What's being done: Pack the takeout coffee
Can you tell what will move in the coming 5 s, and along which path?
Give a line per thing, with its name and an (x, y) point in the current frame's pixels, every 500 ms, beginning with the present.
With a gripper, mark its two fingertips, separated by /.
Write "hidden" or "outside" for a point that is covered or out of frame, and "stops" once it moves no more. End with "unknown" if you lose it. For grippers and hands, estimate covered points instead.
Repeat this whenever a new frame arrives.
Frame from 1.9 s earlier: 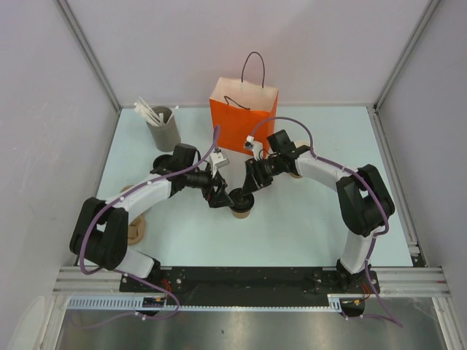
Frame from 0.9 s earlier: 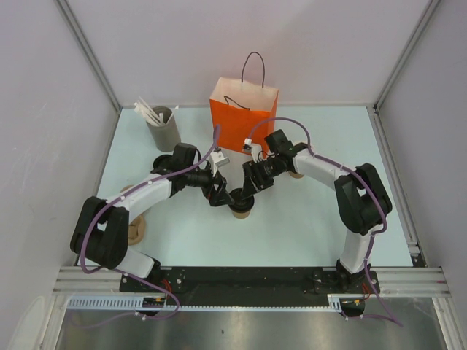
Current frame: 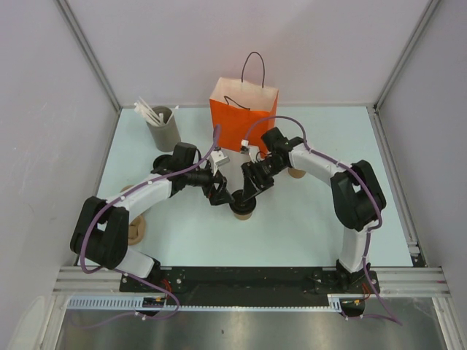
robot's left gripper: (227, 183)/(235, 200) (228, 183)/(236, 200) (229, 185)/(236, 201) (221, 185)/(227, 197) (224, 191)/(229, 200) (226, 194)/(231, 201) (229, 198)/(231, 201) (232, 199)/(232, 200) (232, 199)/(233, 200) (233, 199)/(234, 200) (230, 194)/(234, 200)

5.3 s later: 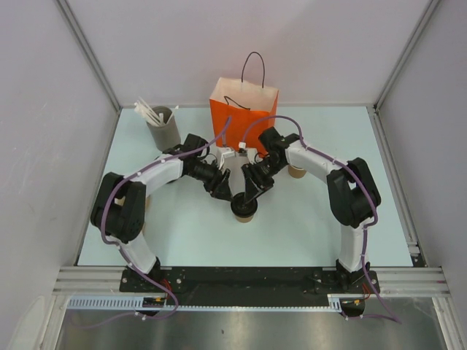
robot's left gripper: (229, 192)/(234, 200) (231, 188)/(235, 199) (235, 193)/(240, 204) (239, 197)/(243, 207) (240, 198)/(243, 206) (239, 197)/(242, 204) (240, 198)/(243, 204) (244, 196)/(246, 201) stops
robot's right gripper: (246, 202)/(252, 200) (246, 202)/(251, 201) (244, 203)/(250, 201) (244, 203)/(250, 201) (244, 203)/(250, 201) (244, 203)/(250, 201) (244, 203)/(252, 200) (248, 200)/(259, 195) (250, 198)/(260, 194) (257, 188)/(263, 186) (257, 191)/(260, 191)

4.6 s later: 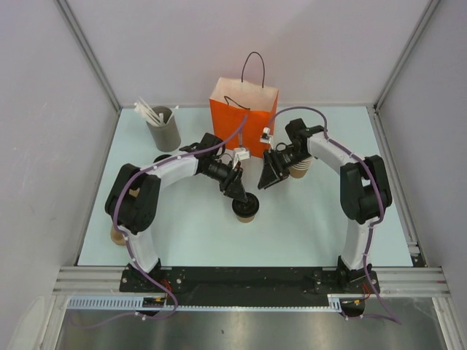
robot's right gripper: (258, 188)/(263, 187) (255, 192)/(259, 192) (254, 196)/(256, 195) (254, 197)/(256, 196) (260, 189)/(264, 187) (259, 200)/(262, 199) (258, 206)/(261, 205) (258, 206)/(261, 206) (259, 203)/(263, 202) (257, 193)/(261, 190) (254, 196)/(258, 193)

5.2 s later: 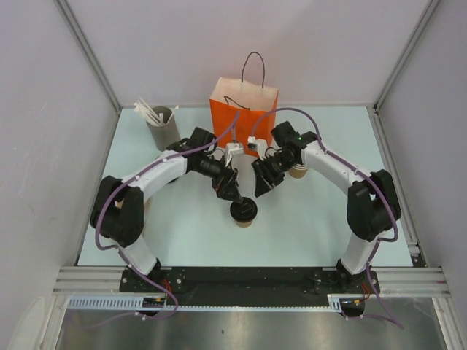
robot's left gripper: (238, 187)/(242, 200) (223, 174)/(228, 192) (217, 190)/(224, 208) (226, 204)/(231, 222) (225, 200)/(232, 218) (224, 197)/(231, 215) (226, 192)/(234, 210) (227, 182)/(234, 202) (229, 191)/(234, 211) (230, 196)/(236, 214) (233, 193)/(239, 211)
robot's right gripper: (256, 195)/(260, 192) (260, 193)/(264, 184) (263, 195)/(268, 187) (261, 204)/(266, 196) (259, 206)/(264, 199) (261, 210)/(265, 204) (264, 210)/(269, 203) (272, 199)/(278, 191) (277, 205)/(277, 187) (269, 212)/(262, 196) (260, 215)/(254, 204)

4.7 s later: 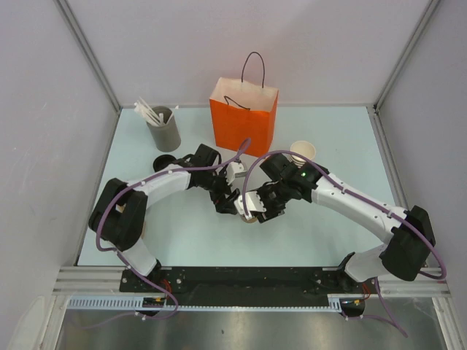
brown paper coffee cup with black lid: (249, 208) (250, 207) (251, 205) (251, 201) (265, 196) (308, 187) (333, 190) (346, 200) (344, 197) (338, 195) (335, 196)
robot's left gripper: (232, 195)/(237, 212) (232, 191)/(238, 209) (228, 188)/(235, 205) (223, 184)/(230, 201) (220, 185)/(227, 202) (219, 184)/(226, 202) (218, 181)/(225, 200) (210, 124)/(223, 147) (213, 83)/(228, 107) (220, 90)/(229, 112) (228, 98)/(231, 106)
robot's right gripper: (263, 216)/(256, 204) (260, 216)/(255, 206) (259, 211)/(256, 206) (256, 209)/(255, 209) (259, 205)/(258, 205) (297, 186)/(297, 186) (342, 196)/(342, 196) (343, 200)/(343, 199) (342, 195)/(343, 195) (338, 196)/(338, 196) (336, 198)/(336, 198)

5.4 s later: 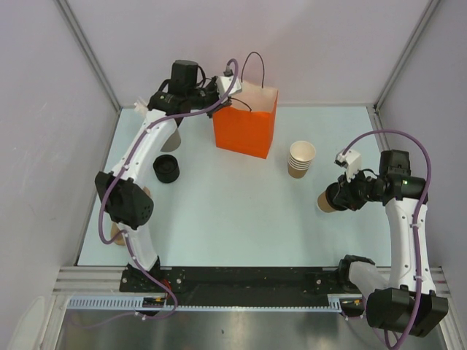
brown paper coffee cup with black lid: (334, 198) (333, 196) (333, 196) (333, 195) (333, 193) (332, 193) (335, 192) (344, 187) (354, 160) (359, 123) (316, 130)
orange paper bag: (244, 119) (242, 135) (247, 168) (245, 174) (247, 180) (254, 180) (276, 194) (281, 199) stops
robot's left gripper: (232, 103)/(232, 103) (232, 111)/(232, 111) (233, 137)/(233, 137) (229, 155)/(229, 155) (236, 164)/(236, 164) (252, 167)/(252, 167) (265, 167)/(268, 175) (263, 158)/(269, 180) (243, 145)/(253, 174) (204, 139)/(221, 163) (187, 141)/(206, 162)
robot's right gripper: (334, 200)/(335, 199) (334, 198)/(335, 198) (335, 198)/(335, 198) (335, 198)/(335, 197) (334, 196)/(334, 195) (333, 195)/(333, 195) (334, 195)/(334, 194) (343, 189)/(343, 189) (358, 159)/(359, 159) (360, 127)/(361, 127) (320, 136)/(320, 136)

